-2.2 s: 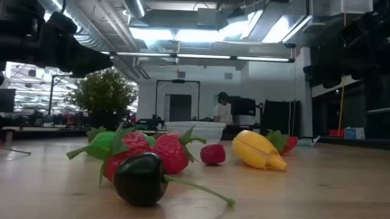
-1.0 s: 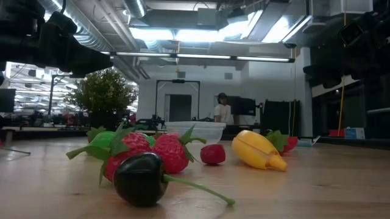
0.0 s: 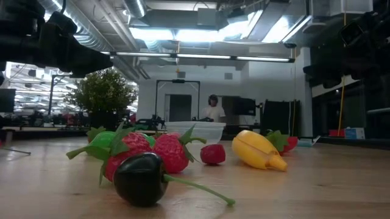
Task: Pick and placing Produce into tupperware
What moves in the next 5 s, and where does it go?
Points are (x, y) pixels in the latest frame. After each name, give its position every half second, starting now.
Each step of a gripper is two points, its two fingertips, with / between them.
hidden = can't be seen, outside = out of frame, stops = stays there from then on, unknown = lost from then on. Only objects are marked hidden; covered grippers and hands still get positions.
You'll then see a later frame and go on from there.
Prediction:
robot's left gripper: (113, 65)/(110, 60) (113, 65)/(110, 60) (113, 63)/(109, 61) (113, 63)/(109, 61) (113, 63)/(109, 61) (113, 63)/(109, 61) (113, 63)/(109, 61) (113, 63)/(109, 61) (113, 63)/(111, 59) (114, 56)/(111, 51) (114, 58)/(111, 53)

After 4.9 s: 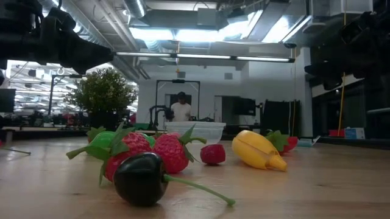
red chili pepper: (287, 144) (287, 144) (287, 144) (287, 144) (287, 144) (287, 144) (287, 144) (287, 144) (287, 144) (289, 144) (296, 144)
robot's left gripper: (114, 58)/(111, 53) (114, 58)/(111, 53) (114, 59)/(111, 52) (115, 61)/(111, 55) (128, 70)/(124, 66) (133, 75)/(128, 74) (128, 98)/(121, 101) (127, 102)/(121, 106) stops
robot's right gripper: (321, 57)/(306, 70) (320, 55)/(305, 69) (317, 49)/(303, 62) (313, 42)/(301, 56) (304, 31)/(294, 43) (280, 53)/(272, 61) (272, 74)/(265, 79) (285, 106)/(272, 106) (291, 133)/(277, 130) (288, 140)/(274, 136) (291, 157)/(278, 151)

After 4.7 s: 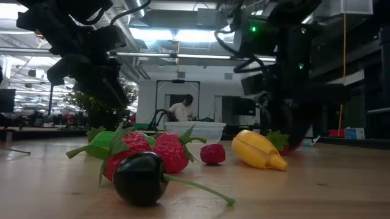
red chili pepper: (290, 144) (300, 144) (294, 144) (280, 131) (266, 109) (261, 72) (258, 71) (249, 76) (239, 79) (229, 83) (205, 93)
robot's right gripper: (292, 150)/(278, 145) (288, 155)/(280, 152) (283, 154)/(280, 153) (276, 148)/(273, 147) (258, 115)/(256, 115) (252, 64)/(251, 67) (247, 69)/(246, 72) (242, 67)/(242, 70) (242, 74)/(243, 75) (219, 83)/(220, 84) (197, 96)/(198, 97)

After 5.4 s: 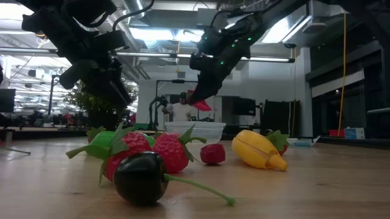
red chili pepper: (197, 101) (201, 113) (206, 118) (207, 119) (206, 118) (206, 128) (205, 134) stops
robot's left gripper: (130, 102)/(126, 106) (130, 102)/(125, 106) (130, 102)/(126, 106) (130, 102)/(125, 106) (130, 102)/(125, 106) (130, 102)/(125, 106) (130, 102)/(126, 106) (130, 101)/(126, 106) (134, 99)/(130, 103) (139, 95)/(138, 97) (146, 89)/(143, 89)
robot's right gripper: (191, 104)/(192, 105) (197, 119)/(196, 119) (202, 122)/(201, 123) (203, 122)/(201, 123) (203, 121)/(201, 123) (202, 121)/(200, 123) (190, 108)/(190, 111) (193, 94)/(191, 99) (204, 66)/(202, 73) (236, 49)/(231, 56) (267, 58)/(261, 65)

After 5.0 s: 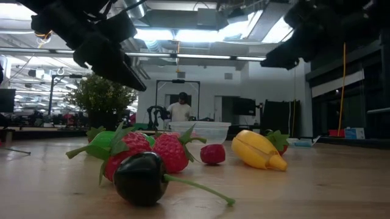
green pea pod: (121, 143) (121, 143) (121, 143) (121, 143) (121, 143) (121, 143) (119, 143) (116, 144) (125, 114) (134, 85) (139, 76)
robot's left gripper: (146, 89)/(143, 89) (147, 87)/(143, 85) (147, 80)/(139, 79) (150, 99)/(140, 101) (134, 94)/(118, 93) (127, 131)/(112, 137) (121, 152)/(105, 157) (121, 154)/(109, 158) (119, 146)/(109, 149) (136, 93)/(129, 92) (143, 80)/(139, 77)
robot's right gripper: (267, 58)/(261, 65) (279, 66)/(273, 74) (277, 70)/(272, 77) (281, 77)/(275, 84) (284, 82)/(278, 89) (286, 80)/(278, 88) (286, 80)/(278, 88) (286, 80)/(279, 88) (287, 82)/(279, 90) stops

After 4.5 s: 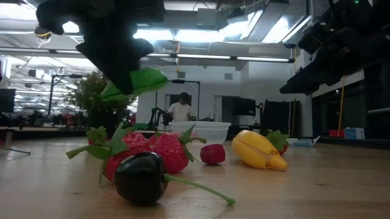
green pea pod: (134, 85) (139, 76) (145, 67) (150, 58) (154, 64) (161, 61) (189, 78) (195, 92) (202, 106) (204, 114) (199, 121)
robot's left gripper: (136, 93)/(129, 92) (143, 80)/(139, 77) (153, 64)/(148, 59) (156, 68)/(153, 64) (158, 72)/(158, 69) (168, 68)/(166, 64) (193, 85)/(192, 81) (202, 101)/(203, 98) (200, 112)/(202, 109) (200, 120)/(203, 118) (191, 127)/(194, 125)

